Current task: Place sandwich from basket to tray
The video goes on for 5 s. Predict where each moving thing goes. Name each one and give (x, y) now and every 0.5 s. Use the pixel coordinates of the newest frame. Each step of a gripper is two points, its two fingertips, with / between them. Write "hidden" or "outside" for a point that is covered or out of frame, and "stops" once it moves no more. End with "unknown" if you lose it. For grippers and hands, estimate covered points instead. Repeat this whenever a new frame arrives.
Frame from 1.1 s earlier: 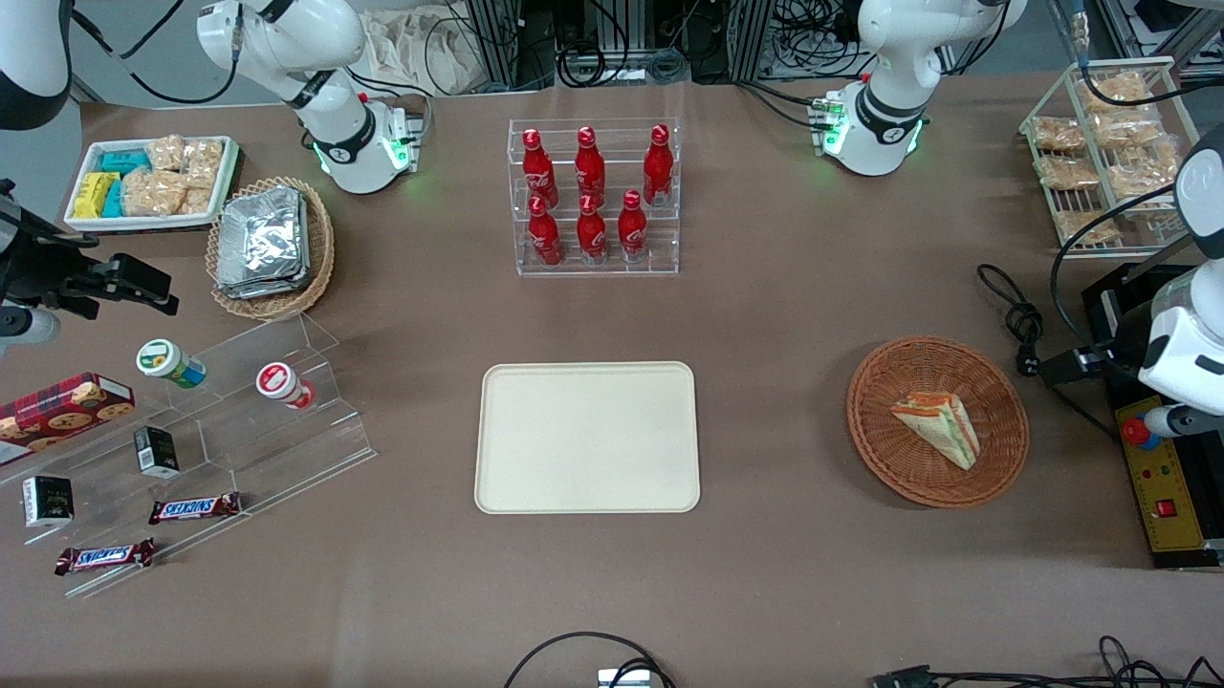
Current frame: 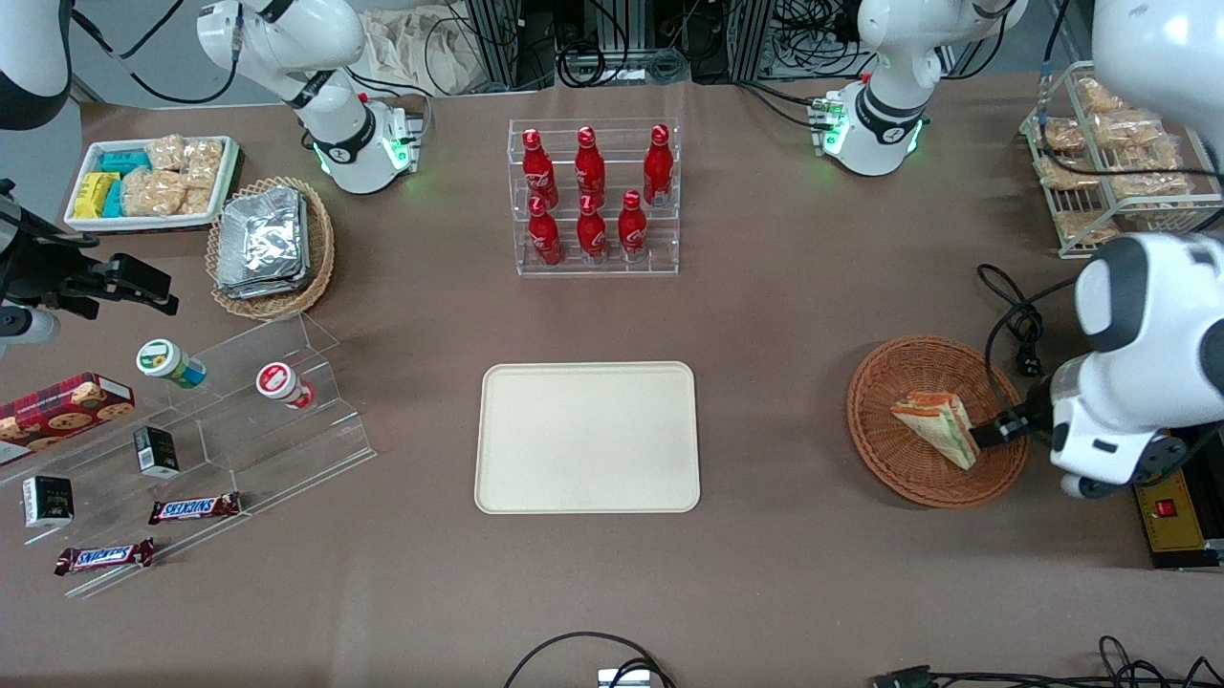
triangular sandwich: (937, 424) (937, 423) (937, 420) (938, 421) (941, 422) (940, 420) (906, 411) (768, 414) (681, 428) (662, 430) hidden
gripper: (978, 436)/(1032, 407) (942, 467)/(970, 421) (936, 455)/(963, 410) (948, 432)/(976, 385) (930, 421)/(957, 379) (943, 419)/(955, 399) (913, 404)/(922, 395) (767, 398)/(779, 393) (663, 410)/(673, 409) (656, 417)/(676, 414) (641, 427)/(692, 414)

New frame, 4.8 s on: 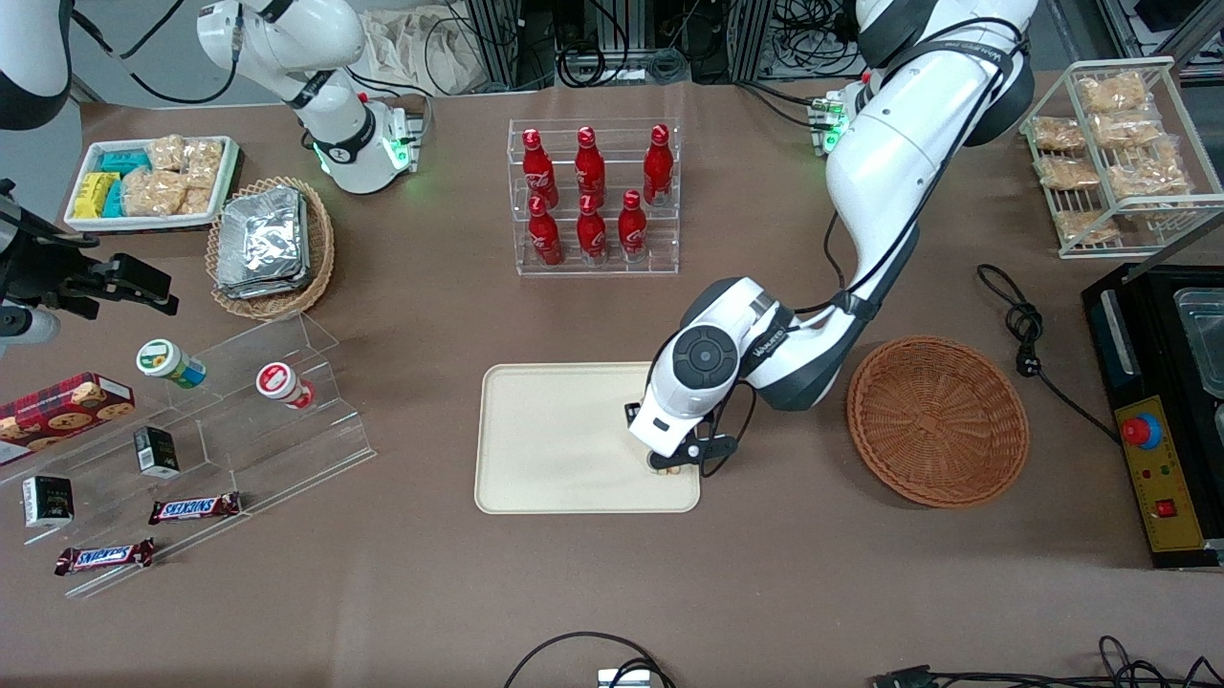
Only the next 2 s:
gripper: (645, 424)/(687, 414) (675, 425)/(728, 405) (772, 375)/(827, 348) (888, 337)/(951, 317) (980, 322)/(1048, 310)

